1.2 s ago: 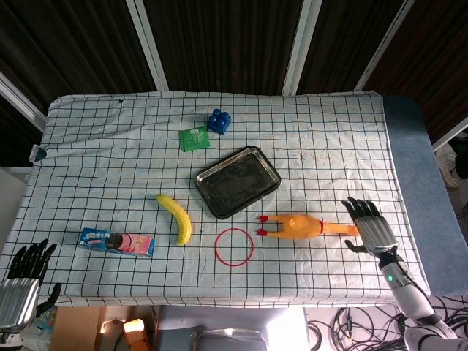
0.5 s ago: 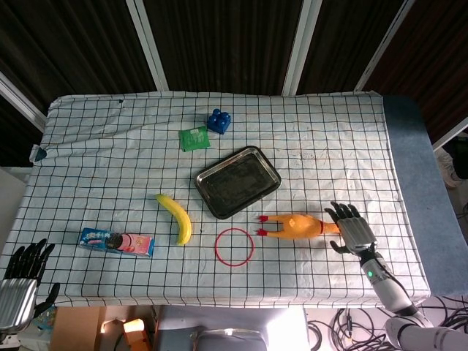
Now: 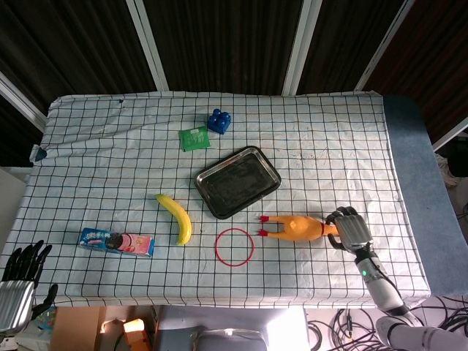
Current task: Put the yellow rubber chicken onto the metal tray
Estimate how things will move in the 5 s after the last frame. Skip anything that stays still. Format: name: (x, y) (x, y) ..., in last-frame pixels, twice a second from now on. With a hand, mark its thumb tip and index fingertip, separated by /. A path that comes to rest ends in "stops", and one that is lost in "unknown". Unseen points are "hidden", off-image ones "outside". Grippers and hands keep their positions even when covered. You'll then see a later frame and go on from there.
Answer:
yellow rubber chicken: (311, 228) (303, 222) (278, 222) (237, 226) (201, 228) (184, 233) (181, 234) (185, 233) stops
left robot hand: (56, 284)/(51, 245) (59, 285)/(55, 245) (87, 284)/(85, 241) (129, 277)/(129, 228) (155, 263)/(153, 213) (166, 255)/(164, 217) (167, 250)/(165, 222) (168, 254)/(169, 224) (172, 261)/(169, 214) (172, 255)/(169, 219) (171, 252)/(171, 221)
right robot hand: (329, 234)/(327, 221) (323, 229)/(321, 218) (302, 228)/(298, 217) (262, 229)/(257, 217) (227, 230)/(220, 218) (209, 233)/(203, 220) (205, 232)/(200, 220) (208, 229)/(204, 217) stops

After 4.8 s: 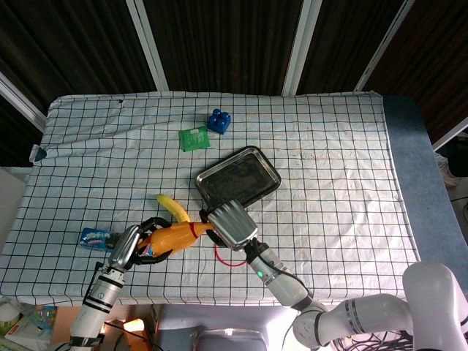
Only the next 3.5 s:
yellow rubber chicken: (182, 234) (188, 230) (211, 210) (233, 182) (233, 181) (240, 182) stops
left robot hand: (172, 250)/(170, 224) (170, 254)/(173, 216) (135, 251)/(129, 202) (108, 250)/(99, 204) (103, 249)/(93, 203) (102, 249)/(93, 203) (70, 261)/(60, 217) (47, 272)/(37, 231)
right robot hand: (207, 230)/(203, 218) (214, 227)/(210, 215) (235, 212)/(233, 199) (254, 190)/(253, 178) (251, 191)/(250, 175) (265, 189)/(263, 152) (300, 207)/(295, 162) (380, 247)/(386, 199)

